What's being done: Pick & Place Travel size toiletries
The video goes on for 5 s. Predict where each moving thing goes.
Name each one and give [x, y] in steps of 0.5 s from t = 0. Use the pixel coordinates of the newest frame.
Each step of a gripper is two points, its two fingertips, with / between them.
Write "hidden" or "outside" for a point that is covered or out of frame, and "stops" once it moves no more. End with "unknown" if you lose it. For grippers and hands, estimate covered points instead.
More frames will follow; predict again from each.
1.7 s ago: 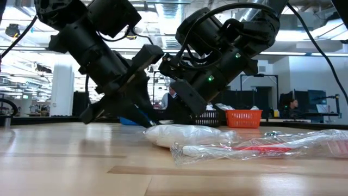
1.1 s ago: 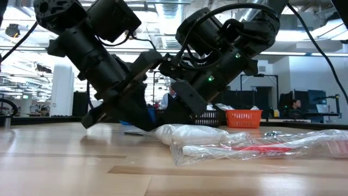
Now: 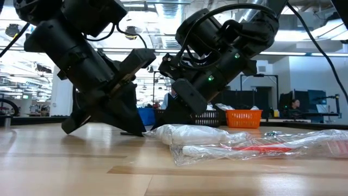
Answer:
dark comb in clear wrapper: [138, 133] [137, 133] [125, 132] [126, 132] [128, 132] [131, 132] [133, 132] [133, 132] [134, 133] [139, 133] [139, 134]
robot's left gripper: [140, 138]/[140, 138] [132, 144]/[132, 144] [111, 125]/[111, 125] [103, 129]/[103, 129] [111, 128]/[111, 128] [122, 127]/[122, 127] [131, 127]/[131, 127] [130, 123]/[130, 123] [129, 130]/[129, 130] [131, 139]/[131, 139] [130, 140]/[130, 140]
robot's right gripper: [160, 144]/[160, 144] [161, 145]/[161, 145] [163, 144]/[163, 144] [163, 144]/[163, 144] [163, 144]/[163, 144] [163, 144]/[163, 144] [162, 144]/[162, 144] [162, 144]/[162, 144] [159, 134]/[159, 134] [154, 117]/[153, 123] [156, 117]/[157, 121]

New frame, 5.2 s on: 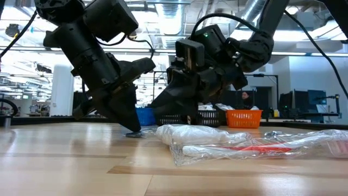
dark comb in clear wrapper: [138, 134] [138, 134] [145, 134] hidden hidden hidden hidden hidden hidden hidden hidden
robot's left gripper: [127, 141]/[127, 141] [127, 145]/[127, 145] [129, 151]/[129, 151] [136, 154]/[136, 154] [136, 155]/[136, 155] [138, 148]/[138, 148] [147, 134]/[147, 134] [161, 116]/[161, 116] [158, 134]/[158, 134] stops
robot's right gripper: [158, 116]/[159, 122] [163, 120]/[166, 129] [177, 82]/[177, 88] [189, 98]/[188, 101] [196, 134]/[194, 134] [188, 130]/[185, 128] [186, 129]/[184, 128] [188, 131]/[186, 129] [189, 131]/[187, 130] [181, 120]/[182, 124] [177, 114]/[184, 129]

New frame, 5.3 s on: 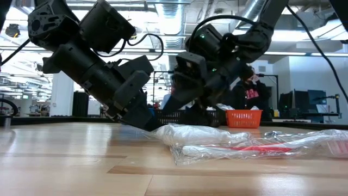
dark comb in clear wrapper: [173, 128] [174, 126] [174, 105] [174, 85] [174, 67] [177, 40] hidden hidden hidden hidden hidden
robot's left gripper: [158, 134]/[158, 134] [159, 133]/[159, 133] [160, 107]/[160, 107] [151, 72]/[151, 72] [151, 72]/[151, 72] [151, 73]/[151, 73] [168, 57]/[168, 57] outside outside outside outside
robot's right gripper: [169, 125]/[177, 142] [169, 129]/[173, 139] [176, 127]/[176, 127] [178, 88]/[178, 88] [179, 68]/[179, 68] [175, 50]/[175, 50] [197, 6]/[197, 6] outside outside outside outside

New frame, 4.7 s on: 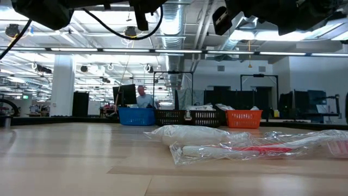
dark comb in clear wrapper: hidden hidden [198, 2] [196, 3] [195, 4] [195, 5] [195, 6] [197, 12] [197, 25] [187, 36] [174, 46]
robot's left gripper: outside outside outside outside outside [190, 1]/outside outside [194, 2]/[194, 1] [196, 12]/[196, 11] [192, 30]/[192, 30] [172, 37]/[172, 36]
robot's right gripper: outside outside [199, 4]/[199, 4] [197, 8]/[197, 8] [197, 10]/[196, 10] [196, 10]/[196, 11] [196, 10]/[196, 11] [198, 10]/[195, 17] [200, 19]/[195, 33] [217, 35]/[211, 47] [233, 47]/[228, 56]

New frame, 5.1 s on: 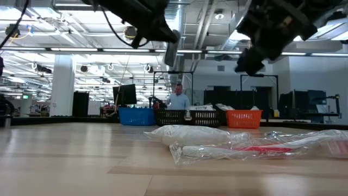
dark comb in clear wrapper: [172, 48] [175, 86] [171, 98] [169, 108] [169, 117] stops
robot's left gripper: [176, 41]/[176, 41] [182, 83]/[182, 83] [175, 95]/[175, 95] [175, 101]/[177, 101] [172, 95]/[177, 95] [192, 76]/[194, 76] [206, 55]/[206, 55] [211, 18]/[212, 17] [198, 17]/[199, 17] [195, 25]/[195, 25] [196, 64]/[196, 64]
robot's right gripper: [240, 61]/[235, 68] [243, 76]/[239, 80] [246, 73]/[240, 77] [244, 70]/[238, 75] [245, 72]/[240, 76] [254, 77]/[247, 82] [260, 69]/[251, 74] [258, 67]/[250, 72] [257, 68]/[249, 72] [257, 68]/[249, 73] [283, 94]/[271, 99]

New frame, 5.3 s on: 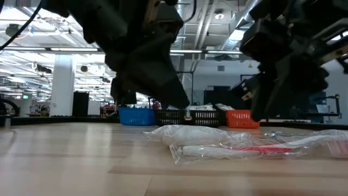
white vanity pack: [194, 136] [194, 131] [193, 125] [193, 120] [192, 121] [195, 90] hidden hidden hidden hidden hidden
robot's left gripper: [183, 105]/[183, 105] [163, 141]/[163, 141] [166, 144]/[166, 144] [175, 142]/[175, 142] [179, 140]/[179, 140] [174, 125]/[174, 125] [142, 34]/[142, 34] outside outside outside outside
robot's right gripper: [267, 113]/[254, 117] [259, 109]/[247, 113] [246, 109]/[235, 110] [230, 106]/[219, 105] [215, 124]/[205, 121] [212, 114]/[210, 114] outside outside outside outside outside

